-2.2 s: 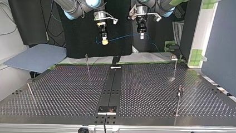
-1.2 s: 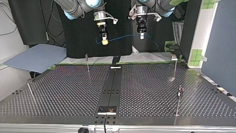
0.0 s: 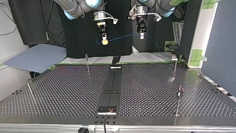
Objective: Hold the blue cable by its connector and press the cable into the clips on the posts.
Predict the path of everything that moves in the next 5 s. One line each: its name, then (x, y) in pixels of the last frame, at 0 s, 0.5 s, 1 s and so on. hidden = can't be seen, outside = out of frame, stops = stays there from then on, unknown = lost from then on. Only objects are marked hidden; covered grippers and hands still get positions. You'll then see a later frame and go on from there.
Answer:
blue cable: (134, 35) (134, 35) (134, 35) (134, 35) (134, 35) (134, 35) (136, 34) (138, 31) (138, 31) (139, 31) (139, 34)
robot's left gripper: (142, 38) (142, 38) (142, 38) (142, 38) (142, 38) (142, 38) (143, 37) (143, 35) (143, 35) (144, 35) (152, 35)
robot's right gripper: (105, 42) (105, 42) (105, 42) (105, 42) (105, 42) (105, 42) (108, 41) (110, 36) (110, 36) (111, 36) (111, 42)

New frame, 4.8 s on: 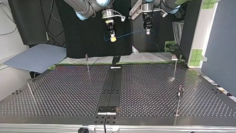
blue cable: (140, 31) (138, 38) (137, 44) (138, 49) (143, 54) (148, 60) (153, 67) (157, 74) (160, 79) (162, 81) (164, 84)
robot's left gripper: (148, 34) (153, 40) (154, 48) (157, 49) (163, 55) (171, 64) (181, 72) (188, 81) (191, 86) (196, 91) (196, 92)
robot's right gripper: (113, 39) (109, 46) (108, 50) (110, 58) (117, 65) (121, 70) (123, 75) (123, 80) (123, 82) (122, 84) (121, 85)

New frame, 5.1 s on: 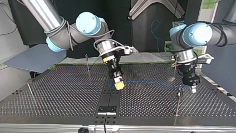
blue cable: (164, 85) (164, 87) (164, 91) (167, 93) (166, 93) (166, 93) (166, 93) (165, 93) stops
robot's left gripper: (194, 92) (195, 95) (194, 101) (201, 105) (194, 105) (193, 105) (194, 102) (192, 100) (191, 89) (188, 82) (183, 76)
robot's right gripper: (121, 85) (119, 86) (115, 89) (115, 94) (116, 102) stops

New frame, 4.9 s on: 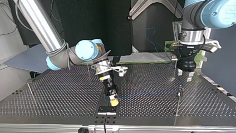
robot's left gripper: (185, 77) (182, 73) (183, 78) (185, 81) (185, 81) (184, 81) (171, 87) (160, 93) (169, 96) (170, 98) (172, 99)

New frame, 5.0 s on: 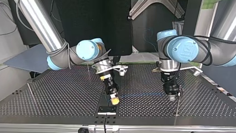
blue cable: (165, 94) (165, 94) (165, 93) (166, 93) (165, 89) (162, 82) (161, 78) (160, 75) (159, 74) (158, 74) (157, 75)
robot's left gripper: (172, 99) (171, 99) (172, 97) (171, 97) (168, 94) (157, 82) (145, 69) (134, 62) (132, 60) (130, 58) (124, 59)
robot's right gripper: (116, 99) (115, 99) (115, 99) (115, 99) (114, 95) (112, 85) (107, 79) (106, 71) (105, 60) (101, 49) (95, 40)

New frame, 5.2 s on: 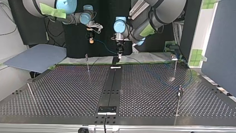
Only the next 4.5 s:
blue cable: (157, 75) (155, 77) (153, 72) (152, 69) (151, 66) (151, 67) stops
robot's left gripper: (120, 58) (113, 54) (109, 50) (108, 46) (105, 45) (102, 49) (98, 54) (97, 56) (97, 58) (96, 60)
robot's right gripper: (92, 40) (84, 47) (80, 50) (79, 52) (76, 52) (72, 53) (70, 55) (67, 55) (65, 57) (65, 58)

